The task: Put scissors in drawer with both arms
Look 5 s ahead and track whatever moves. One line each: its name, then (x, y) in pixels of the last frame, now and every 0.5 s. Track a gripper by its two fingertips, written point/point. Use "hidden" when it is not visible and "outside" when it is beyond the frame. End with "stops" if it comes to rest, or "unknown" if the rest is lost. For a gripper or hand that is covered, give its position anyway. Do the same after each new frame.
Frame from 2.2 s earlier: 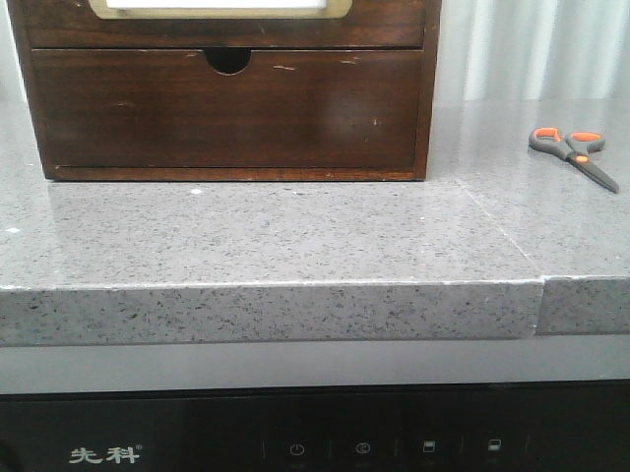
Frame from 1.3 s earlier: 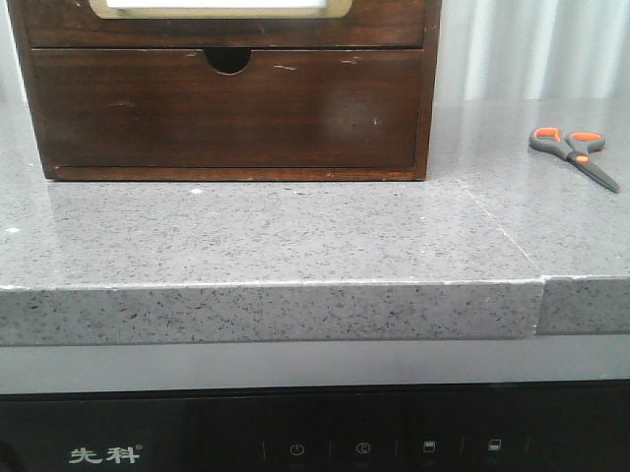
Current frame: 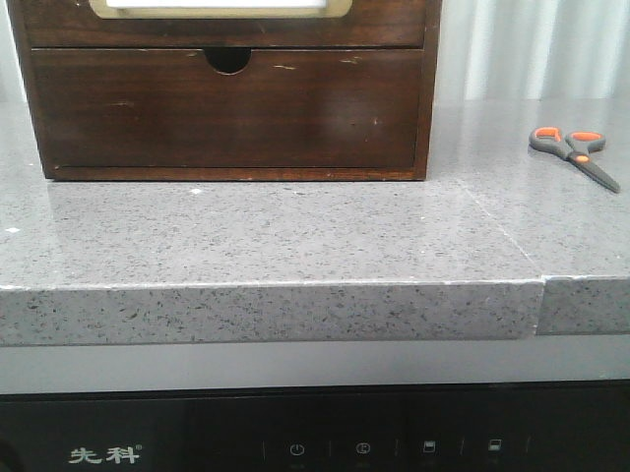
wooden drawer with white handle: (223, 20) (223, 20) (223, 20) (223, 20) (223, 20) (223, 20) (222, 20) (221, 26) (221, 33) stops
left gripper: outside outside outside (62, 38)/(59, 0) (140, 43)/(139, 0) (153, 29)/(151, 0) (142, 19)/(140, 0) (108, 49)/(102, 0) (69, 91)/(57, 0) (44, 116)/(30, 0) outside

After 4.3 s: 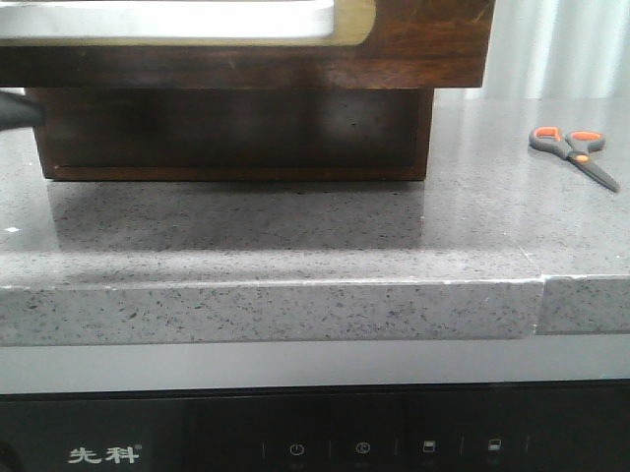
right gripper: outside outside outside outside outside (589, 133)/(628, 130) (565, 163)/(618, 161) (578, 165)/(600, 164) (582, 161)/(602, 159) outside outside

